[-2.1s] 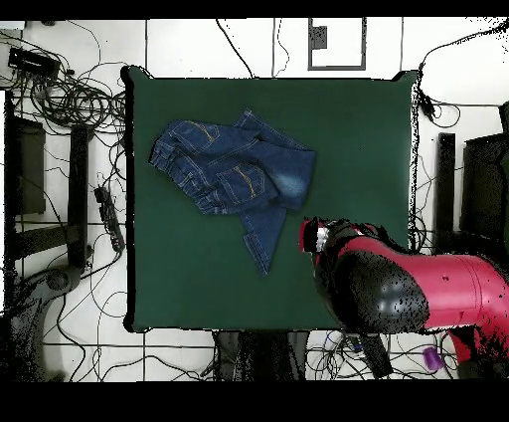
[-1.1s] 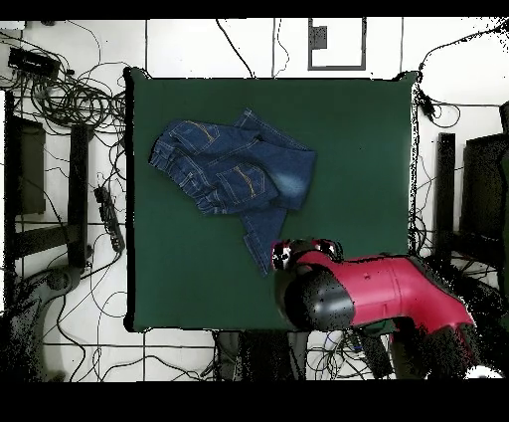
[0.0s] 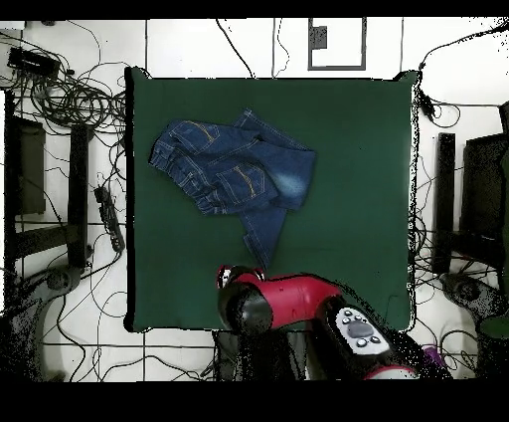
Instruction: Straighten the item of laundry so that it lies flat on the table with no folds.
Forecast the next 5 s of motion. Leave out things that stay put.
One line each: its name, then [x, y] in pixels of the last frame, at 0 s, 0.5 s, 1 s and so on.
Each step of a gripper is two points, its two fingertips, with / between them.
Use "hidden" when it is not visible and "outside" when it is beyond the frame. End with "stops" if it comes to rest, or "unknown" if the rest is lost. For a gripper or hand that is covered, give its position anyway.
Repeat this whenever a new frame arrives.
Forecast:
gripper: [230, 266]/[245, 268] [229, 264]/[244, 267] [259, 241]/[275, 246] [281, 225]/[297, 231] [294, 218]/[310, 225] [300, 208]/[313, 216] [280, 196]/[294, 203] [265, 187]/[280, 193] [247, 189]/[262, 196] [241, 199]/[256, 204] [242, 215]/[257, 220]

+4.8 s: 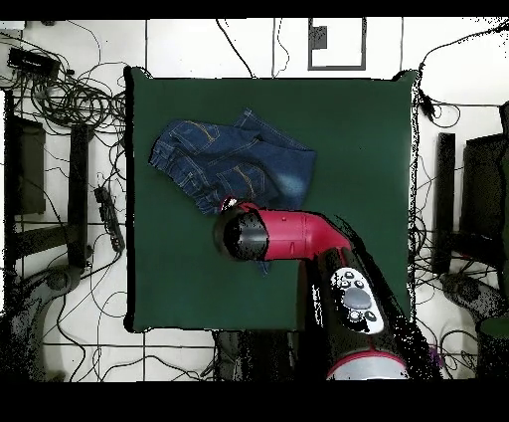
gripper: [241, 202]/[256, 207] [242, 220]/[257, 225] [256, 224]/[271, 230] [274, 231]/[289, 238] [274, 238]/[288, 245] [256, 253]/[270, 260] [245, 255]/[259, 262] [235, 254]/[249, 260] [238, 256]/[252, 262] [261, 253]/[274, 260] [283, 241]/[297, 249]

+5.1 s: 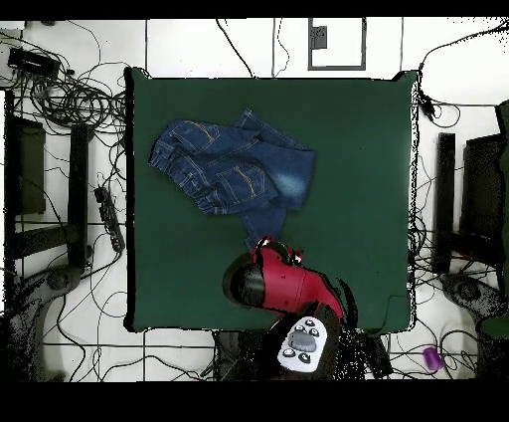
gripper: [285, 239]/[299, 247] [289, 231]/[303, 239] [296, 211]/[309, 220] [283, 200]/[296, 209] [270, 197]/[284, 205] [262, 206]/[275, 214] [257, 211]/[270, 218] [246, 222]/[260, 229] [243, 232]/[257, 238] [256, 247]/[271, 253] [268, 248]/[283, 255]

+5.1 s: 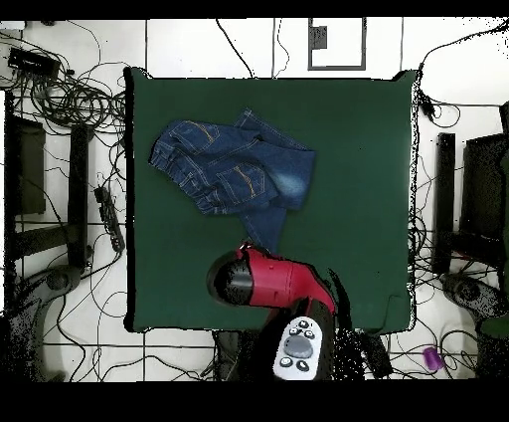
blue denim jeans: [238, 176] [238, 176] [238, 176] [238, 176] [238, 176] [238, 176] [238, 177] [255, 192] [282, 213] [293, 215] [296, 215]
gripper: [271, 248]/[285, 255] [280, 243]/[293, 252] [266, 249]/[278, 257] [263, 249]/[275, 257] [262, 250]/[275, 258] [265, 254]/[265, 254] [260, 252]/[260, 252] [282, 255]/[282, 255] [346, 275]/[346, 275] [364, 271]/[364, 271] [357, 263]/[357, 263]

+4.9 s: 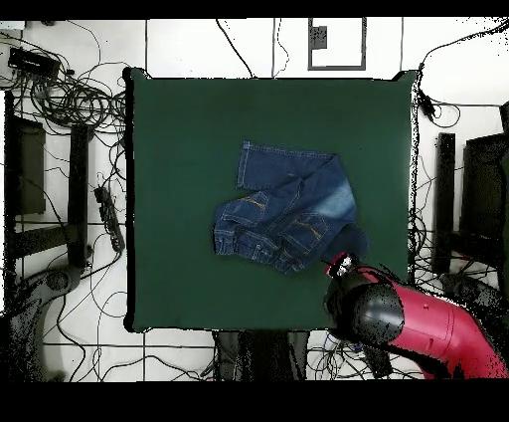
blue denim jeans: [295, 215] [298, 215] [314, 217] [312, 216] [310, 215] [314, 216] [324, 222] [327, 229] [330, 237] [326, 239] [309, 225]
gripper: [358, 264]/[358, 264] [369, 261]/[369, 261] [401, 264]/[401, 264] [398, 258]/[398, 258] [374, 243]/[374, 243] [390, 251]/[390, 251] [409, 271]/[409, 271] [401, 280]/[401, 280] [395, 286]/[395, 286] [379, 286]/[379, 286] [335, 260]/[335, 260]

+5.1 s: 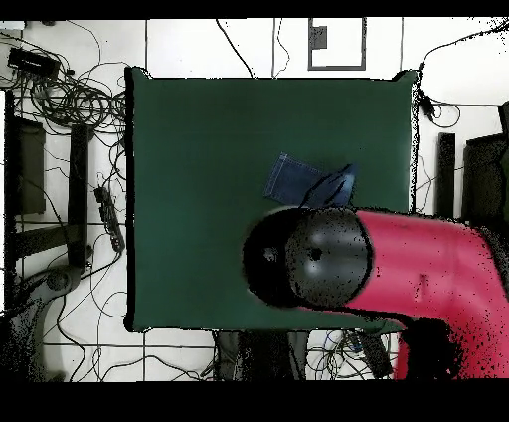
blue denim jeans: [305, 222] [290, 213] [285, 206] [283, 205] [281, 205] [295, 209] [322, 217] [327, 215] [326, 211] stops
gripper: [320, 248]/[320, 248] [273, 217]/[273, 217] [278, 206]/[278, 206] [277, 181]/[277, 181] [260, 182]/[260, 182] [329, 186]/[329, 186] [466, 226]/[466, 226] [482, 231]/[482, 231] [462, 207]/[462, 207] [460, 194]/[460, 194] [450, 194]/[450, 194]

